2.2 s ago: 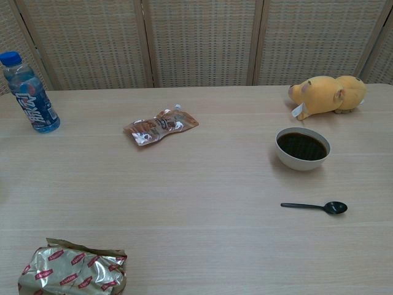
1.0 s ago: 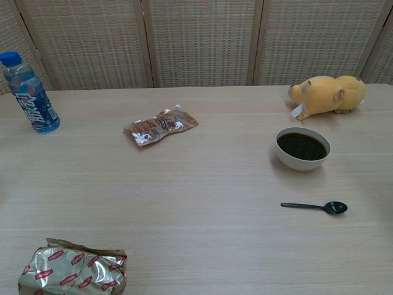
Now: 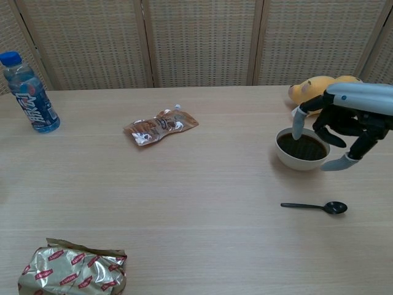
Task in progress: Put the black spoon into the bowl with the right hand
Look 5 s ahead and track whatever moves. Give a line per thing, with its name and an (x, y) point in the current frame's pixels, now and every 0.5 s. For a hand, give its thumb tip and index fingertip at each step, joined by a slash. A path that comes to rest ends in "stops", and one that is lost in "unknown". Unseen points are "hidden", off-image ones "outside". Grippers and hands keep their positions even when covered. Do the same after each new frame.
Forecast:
black plastic spoon: (317, 207) (317, 207) (317, 207) (317, 207) (317, 207) (317, 207) (321, 211) (326, 216) stops
right robot hand: (322, 168)/(297, 137) (309, 184)/(289, 160) (302, 192)/(288, 174) (307, 199)/(293, 183) (316, 207)/(303, 192) (329, 208)/(317, 193) (334, 206)/(322, 191) (337, 202)/(324, 189) (329, 210)/(317, 197) (327, 225)/(315, 213) (324, 232)/(313, 221)

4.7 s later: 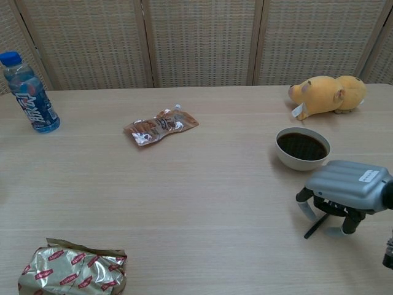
black plastic spoon: (326, 216) (326, 216) (325, 214) (321, 213) (320, 207) (316, 176) (303, 143) (297, 141) (300, 145) (293, 141) (297, 146)
right robot hand: (327, 230)/(314, 219) (322, 234)/(312, 222) (317, 229)/(311, 224) (316, 226)/(310, 222) (314, 219)/(308, 216) (304, 186)/(299, 182) (288, 146)/(283, 142) (282, 139)/(278, 135) (285, 142)/(281, 138) (278, 137)/(275, 132) (281, 144)/(278, 139)

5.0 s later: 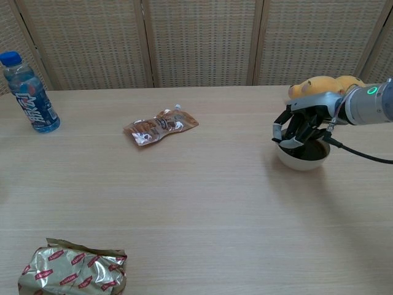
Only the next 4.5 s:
right robot hand: (281, 144)/(278, 139) (279, 136)/(276, 131) (279, 144)/(275, 140) (289, 143)/(284, 138) (286, 151)/(276, 139) (288, 135)/(277, 119) (315, 112)/(305, 92) (360, 112)/(348, 82) outside outside

